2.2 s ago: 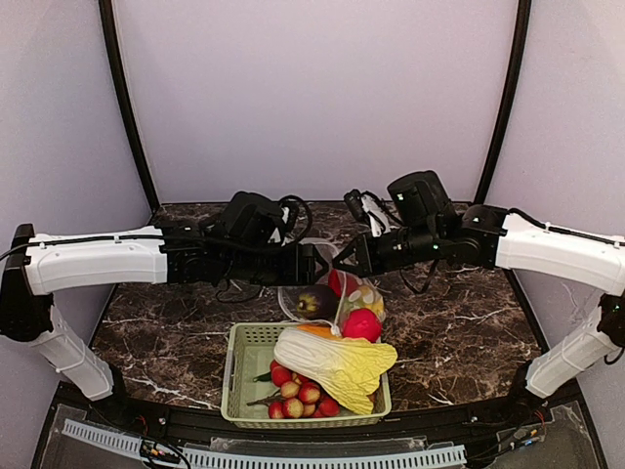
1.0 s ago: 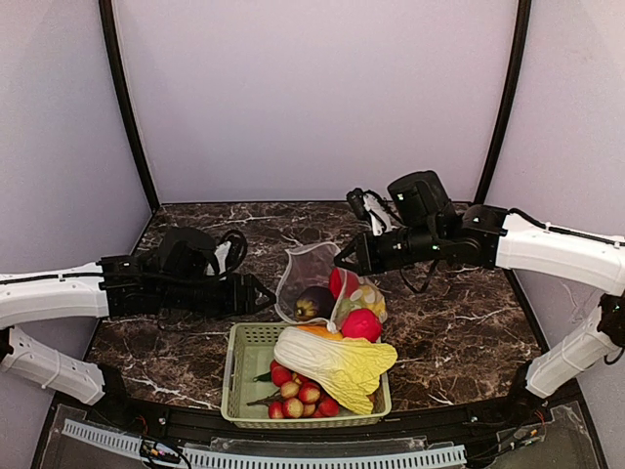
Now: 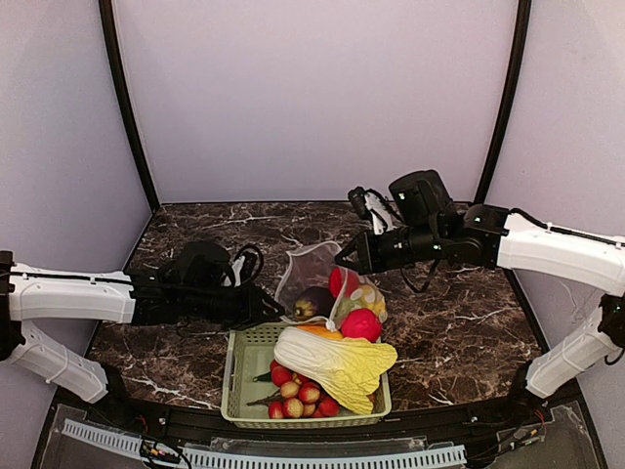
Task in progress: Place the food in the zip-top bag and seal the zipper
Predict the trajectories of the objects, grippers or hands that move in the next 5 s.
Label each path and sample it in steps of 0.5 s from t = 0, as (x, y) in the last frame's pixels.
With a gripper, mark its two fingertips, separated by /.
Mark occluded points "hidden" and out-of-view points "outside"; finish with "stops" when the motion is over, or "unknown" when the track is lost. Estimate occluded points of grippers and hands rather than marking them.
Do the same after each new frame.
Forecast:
clear zip-top bag: (328, 289) (325, 271) (323, 249) (324, 245) (321, 252) (317, 257) (314, 259) stops
purple eggplant: (314, 303) (318, 283) (324, 259) (332, 256) (327, 262) (322, 267) (318, 268) stops
round red fruit: (361, 326) (361, 326) (361, 326) (361, 326) (361, 326) (361, 326) (359, 326) (355, 325) (352, 325) (348, 326) (342, 328)
red pepper: (343, 283) (324, 279) (304, 274) (310, 267) (310, 276) (309, 285) stops
orange-yellow mango: (316, 338) (316, 338) (316, 338) (316, 338) (316, 338) (316, 338) (316, 338) (315, 338) (311, 338) (306, 337) (300, 336)
left gripper: (284, 314)/(284, 311) (293, 277)/(293, 275) (303, 233)/(303, 231) (299, 225)/(299, 223) (295, 230)/(295, 228) (292, 236)/(292, 234) (292, 239)/(292, 237) stops
right gripper: (335, 261)/(335, 258) (343, 245)/(343, 242) (351, 226)/(351, 223) (353, 222)/(353, 219) (373, 237)/(373, 233) (388, 268)/(388, 263) (373, 308)/(375, 300) (356, 327)/(358, 316) (355, 325)/(357, 316) (350, 324)/(352, 315) (335, 329)/(338, 318)

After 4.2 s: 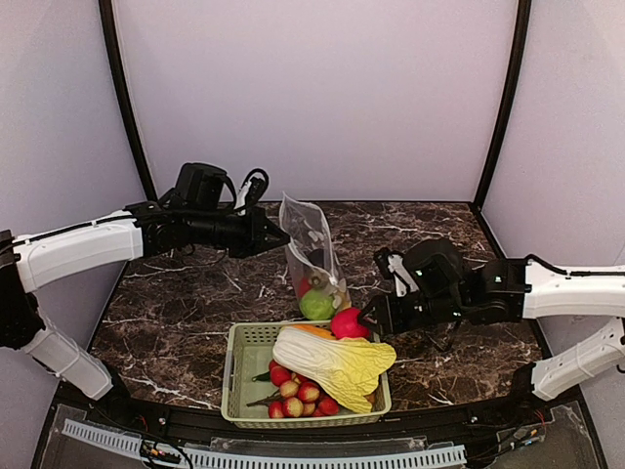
round red fruit: (351, 325) (345, 327) (339, 329) (338, 330) (350, 329) (353, 330) (355, 331) (367, 312) (354, 250) (324, 226) (301, 237)
orange-yellow mango: (310, 338) (303, 337) (297, 335) (296, 335) (304, 338) stops
right gripper: (357, 321)/(359, 314) (343, 326)/(345, 316) (328, 331)/(331, 319) (326, 332)/(329, 320) (342, 317)/(346, 309) (343, 321)/(347, 312) (339, 330)/(342, 318) (355, 309)/(358, 301) (344, 245)/(348, 241) (311, 216)/(316, 212) (284, 218)/(288, 211)

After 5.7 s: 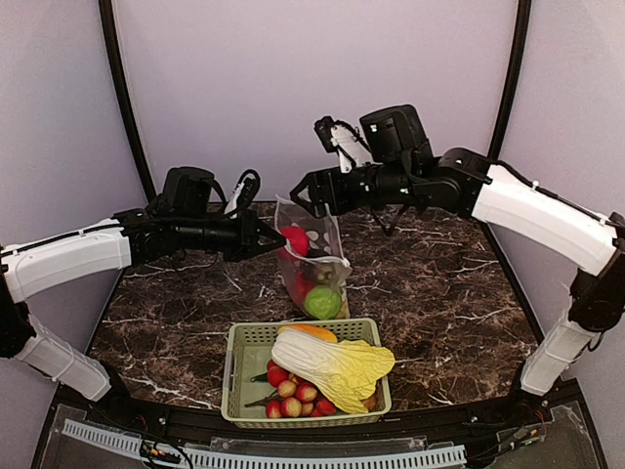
clear zip-top bag: (312, 259) (311, 260) (306, 260) (301, 261) (296, 261) stops
purple eggplant: (319, 268) (318, 268) (315, 269) (311, 271) stops
round red fruit: (293, 242) (291, 243) (287, 249) (281, 256) stops
napa cabbage: (333, 366) (333, 366) (333, 366) (333, 366) (333, 366) (333, 366) (333, 366) (326, 367) (319, 368) (316, 367) (318, 346)
round green fruit: (322, 302) (321, 302) (315, 303) (307, 303) (302, 304) stops
red pepper: (303, 287) (302, 287) (297, 288) (291, 289) (286, 290) stops
orange-yellow mango: (308, 338) (308, 338) (308, 338) (308, 338) (308, 338) (308, 338) (307, 338) (301, 339) (295, 339) stops
bunch of small red fruits: (296, 393) (296, 393) (296, 393) (296, 393) (296, 393) (296, 393) (296, 393) (291, 393) (285, 392) (280, 389) (282, 388)
left gripper: (287, 242)/(287, 240) (286, 242)/(286, 240) (281, 244)/(281, 242) (274, 246)/(274, 245) (269, 247)/(269, 245) (266, 240)/(266, 238) stops
right gripper: (290, 196)/(294, 191) (316, 235)/(318, 229) (319, 239)/(320, 234) (321, 240)/(322, 237) (324, 238)/(325, 234) (331, 245)/(337, 235) (337, 326)/(352, 298) (317, 352)/(332, 326) (302, 372)/(316, 349) (302, 367)/(314, 348) (311, 338)/(324, 326)

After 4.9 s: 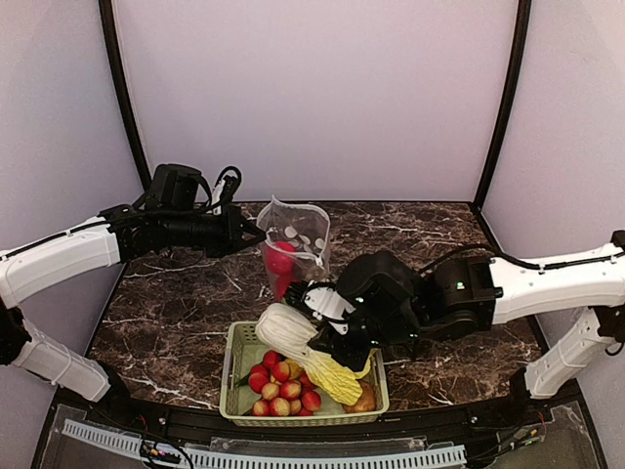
clear zip-top bag: (296, 258) (297, 259) (299, 260) (304, 261) (304, 262) (303, 266) (303, 266) (303, 264) (304, 266) (304, 274) (305, 281)
round red fruit: (280, 258) (280, 258) (281, 258) (283, 259) (284, 259) (283, 260) (284, 262) (285, 264) (285, 266) (286, 268) (288, 271)
napa cabbage: (315, 353) (328, 321) (336, 270) (313, 186) (299, 184) (295, 200) (297, 211) (300, 222) (303, 236) (304, 252) (306, 266)
left gripper: (267, 236)/(267, 234) (269, 240)/(269, 238) (272, 240)/(272, 239) (278, 241)/(278, 239) (278, 241)/(278, 239) (278, 241)/(278, 239) (277, 241)/(277, 239) (275, 241)/(275, 239) (274, 243)/(274, 241) (273, 231)/(273, 227) (276, 223)/(277, 218)
right gripper: (308, 345)/(321, 332) (325, 310)/(337, 300) (341, 255)/(349, 249) (314, 171)/(324, 167) (300, 171)/(310, 168) (295, 190)/(305, 190) (299, 206)/(308, 205) (305, 222)/(312, 218) (306, 237)/(314, 230) (307, 250)/(314, 242) (310, 263)/(317, 254)

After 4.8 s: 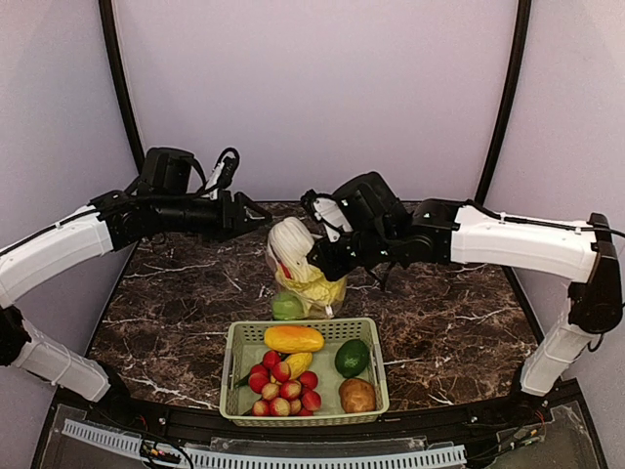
clear zip-top bag: (305, 279) (307, 285) (309, 290) (311, 288) (317, 272) (319, 269) (316, 269) (310, 268) (306, 268) (301, 268) (298, 268)
napa cabbage: (305, 262) (308, 273) (311, 283) (312, 284) (316, 273) (317, 269) (314, 266) (308, 265) (303, 265) (298, 267) (295, 268)
round green fruit: (289, 307) (289, 307) (288, 307) (292, 306) (305, 303) (310, 302) (310, 300) hidden hidden hidden (303, 299)
left gripper: (271, 220)/(271, 215) (285, 230)/(289, 224) (297, 238)/(304, 233) (301, 239)/(303, 237) (300, 219)/(300, 216) (298, 219)/(298, 216) (294, 220)/(294, 217) (288, 219)/(288, 216) (286, 218)/(286, 215) (283, 221)/(281, 217) (271, 230)/(270, 225)
right gripper: (308, 259)/(314, 250) (314, 270)/(321, 263) (319, 280)/(327, 273) (321, 280)/(328, 272) (324, 268)/(331, 261) (320, 264)/(326, 256) (313, 261)/(318, 251) (304, 277)/(314, 268) (299, 296)/(309, 284) (299, 283)/(306, 273) (298, 274)/(303, 266)

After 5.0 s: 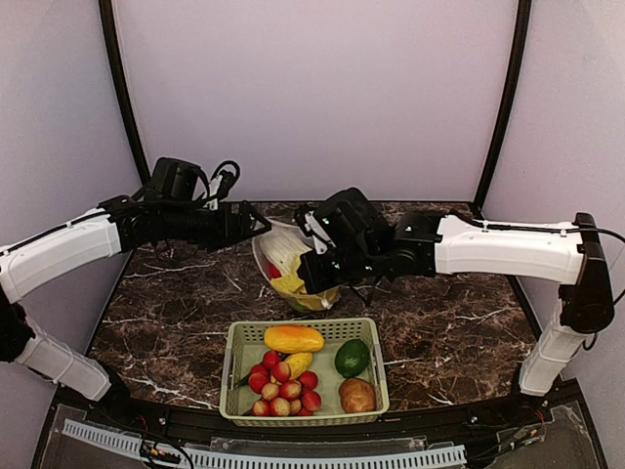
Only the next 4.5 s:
clear zip-top bag: (298, 268) (295, 267) (291, 266) (291, 268) (290, 268) (289, 268) (291, 268) (291, 262) (285, 256) (282, 254)
round red fruit: (281, 269) (279, 269) (276, 270) hidden (272, 273) (270, 273) (271, 273) (273, 273) (270, 271) (268, 271)
napa cabbage: (295, 268) (292, 267) (288, 267) (287, 268) (287, 269) (286, 269) (287, 268) (287, 263) (286, 258) (285, 257)
round green fruit: (303, 299) (303, 298) (303, 297) (303, 295) (303, 293) (303, 292) (303, 292) (300, 293) (295, 292) (292, 292)
left gripper: (271, 229)/(270, 223) (268, 257)/(268, 252) (267, 278)/(267, 274) (270, 268)/(270, 264) (271, 272)/(270, 266) (269, 287)/(268, 281) (268, 285)/(268, 281) (272, 271)/(272, 268) (267, 257)/(267, 254) (262, 253)/(262, 250)
right gripper: (298, 274)/(303, 266) (295, 273)/(300, 265) (291, 272)/(296, 264) (291, 272)/(294, 262) (293, 270)/(296, 260) (294, 270)/(297, 260) (294, 269)/(297, 259) (294, 268)/(297, 258) (294, 253)/(299, 247) (315, 274)/(323, 267)

